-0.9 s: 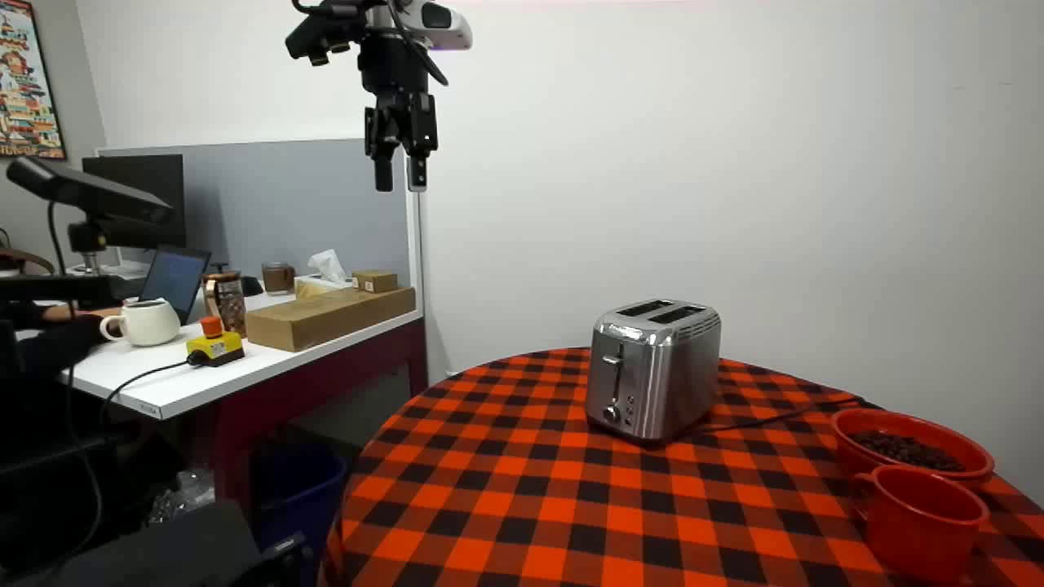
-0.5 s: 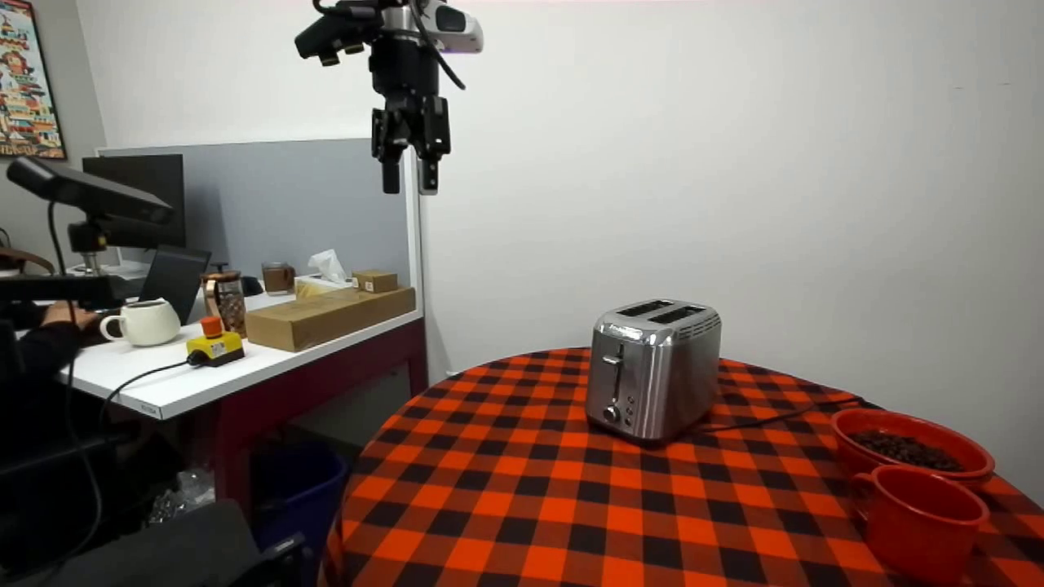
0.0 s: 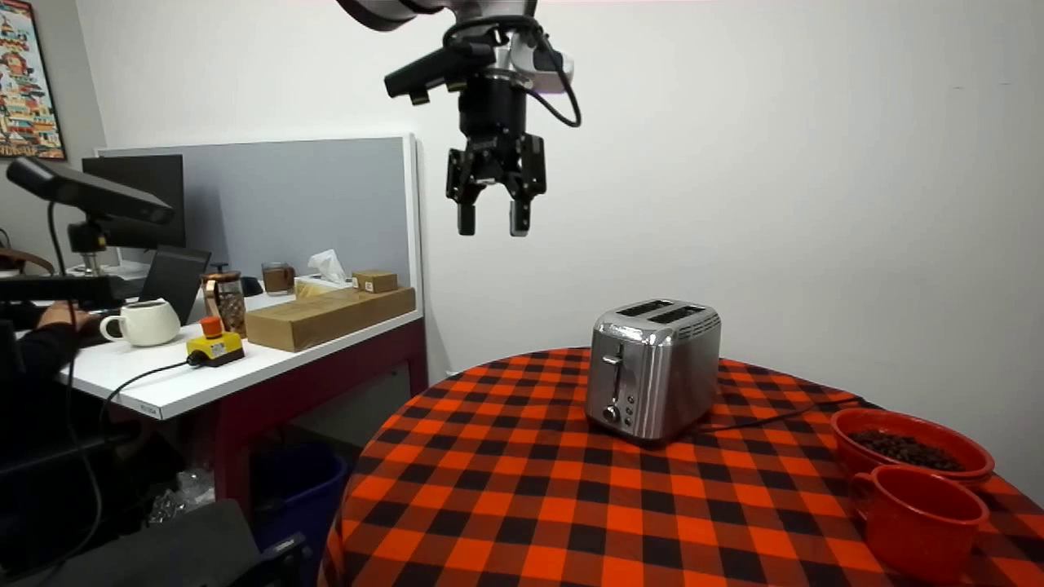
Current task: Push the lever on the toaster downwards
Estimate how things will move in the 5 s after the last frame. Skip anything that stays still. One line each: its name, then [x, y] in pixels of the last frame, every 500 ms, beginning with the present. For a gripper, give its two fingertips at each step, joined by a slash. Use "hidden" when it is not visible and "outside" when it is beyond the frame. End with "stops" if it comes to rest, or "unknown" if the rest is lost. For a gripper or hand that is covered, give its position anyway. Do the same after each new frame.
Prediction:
toaster lever: [612, 359] [612, 359] [612, 359] [612, 359] [612, 359] [612, 359] [612, 359] [612, 366] [612, 375] [612, 395] [604, 392]
black robot gripper: [467, 233]/[519, 235] [543, 293]/[604, 290] [590, 320]/[625, 316] [605, 328]/[620, 326] [596, 331]/[605, 329] [595, 336]/[605, 335] [603, 350]/[613, 348] [613, 364]/[622, 363] [615, 375]/[626, 373] [621, 399]/[632, 396] [583, 381]/[604, 384]

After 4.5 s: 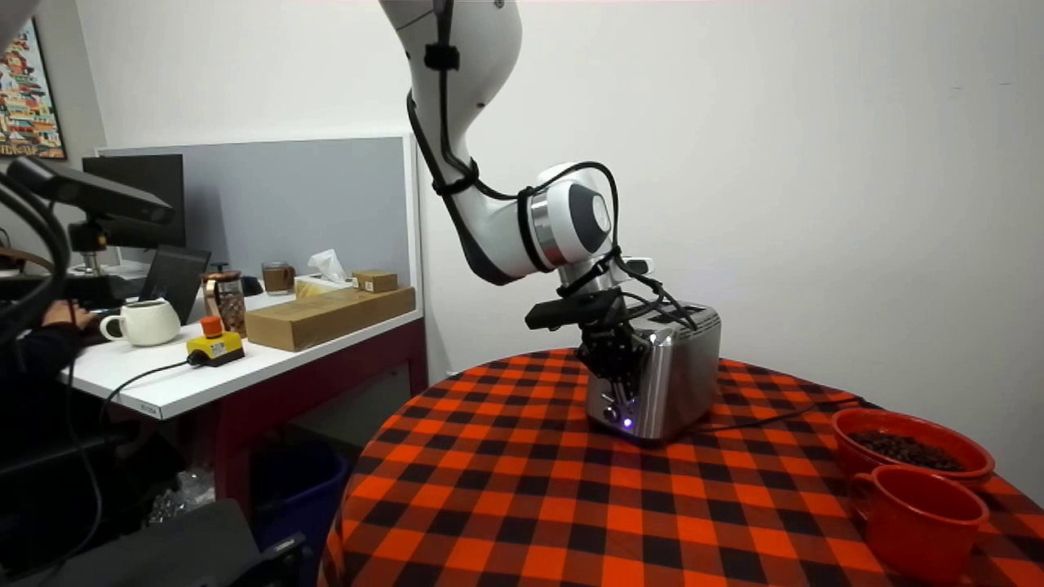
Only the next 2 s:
toaster lever: [612, 396] [604, 392] [595, 388] stops
red bowl of beans: [912, 450] [902, 449] [893, 449] stops
red mug: [920, 522] [910, 520] [901, 518] stops
black robot gripper: [621, 401]/[633, 398] [580, 379]/[602, 383] [539, 358]/[572, 368] [493, 336]/[531, 351] [444, 314]/[484, 333]

